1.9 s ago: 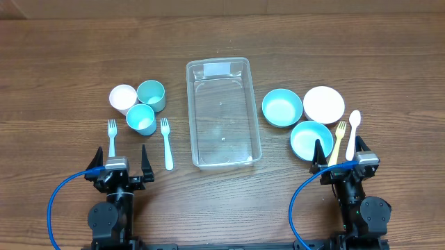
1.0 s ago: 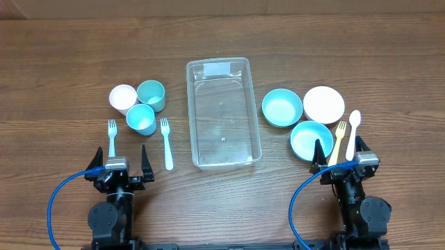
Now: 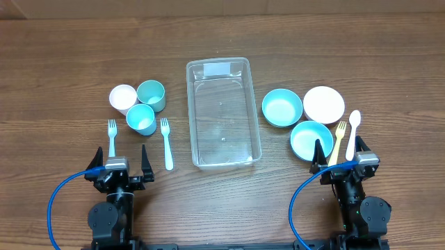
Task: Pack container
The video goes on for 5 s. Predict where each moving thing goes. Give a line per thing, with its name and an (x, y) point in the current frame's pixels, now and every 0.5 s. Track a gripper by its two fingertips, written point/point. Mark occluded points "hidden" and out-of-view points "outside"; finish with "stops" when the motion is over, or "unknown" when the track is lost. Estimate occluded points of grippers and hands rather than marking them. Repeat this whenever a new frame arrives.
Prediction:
light blue bowl: (311, 141) (311, 141) (311, 141) (311, 141) (311, 141) (311, 141) (310, 138) (311, 132) (285, 121) (239, 120) (219, 128)
robot's right gripper: (317, 141)/(355, 138) (324, 135)/(362, 133) (317, 115)/(354, 121) (310, 128)/(338, 133) (308, 141)/(334, 145) (319, 144)/(335, 148) (325, 145)/(326, 145) (332, 141)/(332, 141) (309, 122)/(309, 122) (258, 120)/(258, 120) (240, 124)/(240, 124)

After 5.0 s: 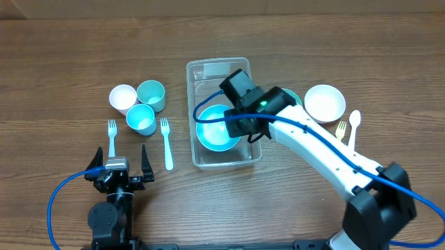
light blue bowl: (219, 128) (220, 130) (219, 131) (217, 133) (217, 134) (225, 134) (230, 135) (230, 135) (228, 136) stops
robot's right gripper: (240, 124)/(240, 124) (241, 126)/(241, 126) (239, 127)/(239, 127) (237, 129)/(237, 129) (237, 132)/(237, 132) (225, 140)/(256, 132) (284, 92)/(321, 96) (296, 136)/(297, 136) (269, 145)/(269, 145) (268, 143)/(268, 143) (339, 104)/(358, 117)

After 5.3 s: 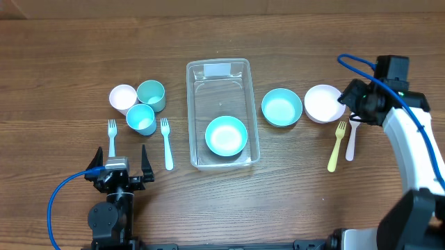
white bowl: (325, 103) (325, 103) (323, 103) (322, 102) (325, 96) (332, 86) (259, 104) (246, 117) (232, 130) (227, 135) (227, 135)
robot's right gripper: (343, 96)/(360, 108) (332, 107)/(345, 115) (335, 110)/(341, 113) (336, 110)/(340, 113) (339, 113)/(339, 113) (350, 96)/(350, 96) (283, 103)/(283, 103) (243, 126)/(243, 126) (237, 127)/(254, 122) (252, 111)/(275, 110) (300, 94)/(319, 101)

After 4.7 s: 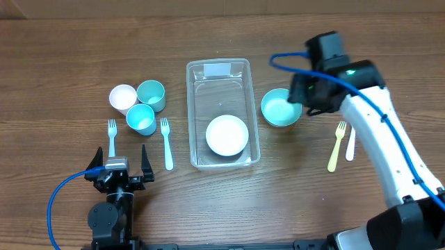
teal bowl: (282, 108) (282, 108) (281, 108) (283, 100) (287, 88) (262, 94) (227, 127) (227, 135) stops
robot's right gripper: (291, 95)/(314, 101) (295, 102)/(313, 108) (293, 113)/(307, 117) (299, 118)/(299, 118) (316, 94)/(316, 94) (283, 96)/(283, 96) (248, 123)/(248, 123) (237, 131)/(254, 126) (297, 111)/(338, 119) (346, 113)/(386, 132) (344, 103)/(384, 122)

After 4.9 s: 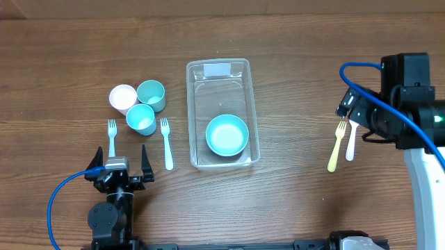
blue cup: (141, 119) (141, 119) (141, 119) (141, 119) (141, 119) (141, 119) (141, 119) (141, 119) (142, 120) (147, 118) (163, 98)
robot's left gripper: (102, 149)/(142, 147) (102, 149)/(142, 147) (120, 140)/(160, 147) (101, 126)/(146, 125) (118, 109)/(153, 100) (105, 113)/(134, 103) (113, 123)/(132, 115) (119, 123)/(131, 117) (125, 126)/(132, 122) (133, 127)/(133, 127) (157, 98)/(157, 98)

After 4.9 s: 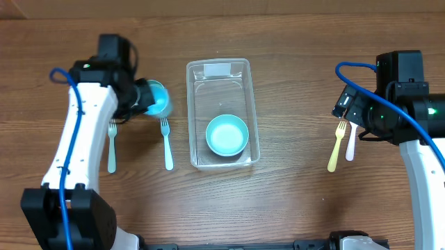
blue cup: (156, 101) (192, 86) (207, 84) (208, 89) (208, 93) (209, 98) (209, 105) stops
robot's left gripper: (144, 106)/(144, 106) (195, 80)/(195, 80) (194, 74)/(194, 74) (196, 88)/(196, 88) (194, 93)/(194, 93) (195, 95)/(195, 95) (192, 98)/(198, 99) (195, 82)/(207, 82) (159, 77)/(171, 76) (152, 87)/(160, 87) (152, 93)/(170, 94)

